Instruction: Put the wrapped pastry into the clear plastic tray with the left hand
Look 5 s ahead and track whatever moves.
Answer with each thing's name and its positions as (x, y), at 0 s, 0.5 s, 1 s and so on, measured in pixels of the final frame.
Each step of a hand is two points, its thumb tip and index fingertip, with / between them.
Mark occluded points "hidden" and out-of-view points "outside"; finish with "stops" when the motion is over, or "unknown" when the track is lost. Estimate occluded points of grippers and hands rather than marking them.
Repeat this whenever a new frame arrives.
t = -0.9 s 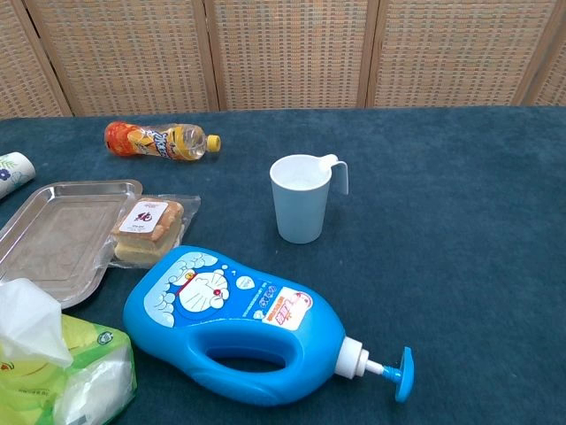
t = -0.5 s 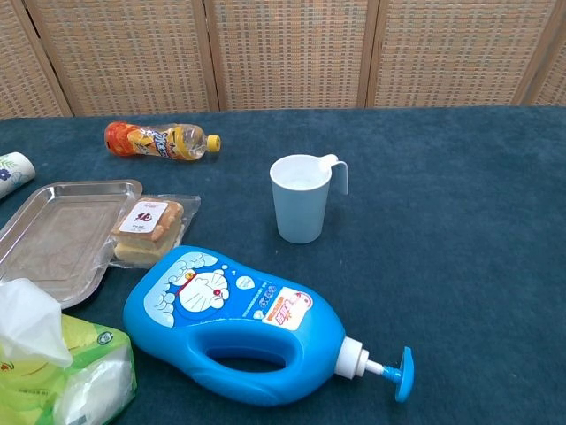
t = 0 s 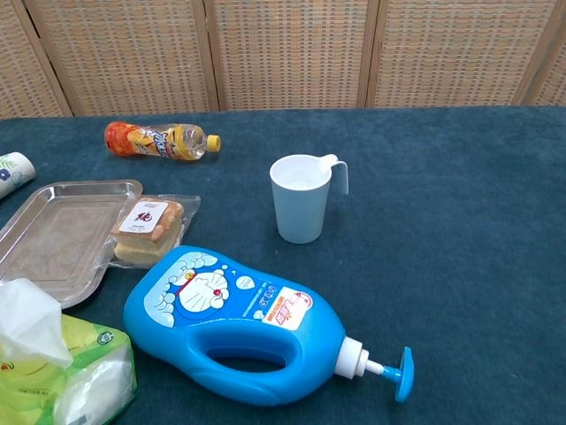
wrapped pastry: (149, 230) (149, 230) (149, 230) (149, 230) (149, 230) (151, 230) (153, 225) (139, 201) (67, 182) (26, 179) (18, 218)
five-fingered robot hand: outside (0, 182)/(34, 104) (50, 207)/(93, 133) (104, 235)/(145, 168) (131, 247)/(171, 184) (139, 242)/(173, 194) (144, 233)/(174, 194) (126, 208)/(163, 167) (49, 189)/(95, 141) outside (0, 197)/(11, 130)

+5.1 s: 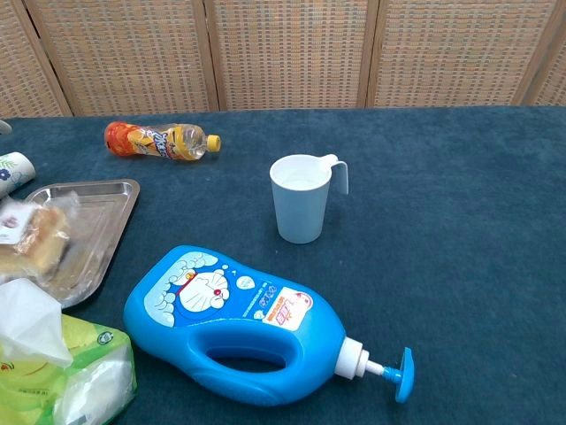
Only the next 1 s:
wrapped pastry: (26, 239) (37, 225) (37, 225)
five-fingered robot hand: (0, 197)/(11, 130) (0, 184)/(5, 112) outside

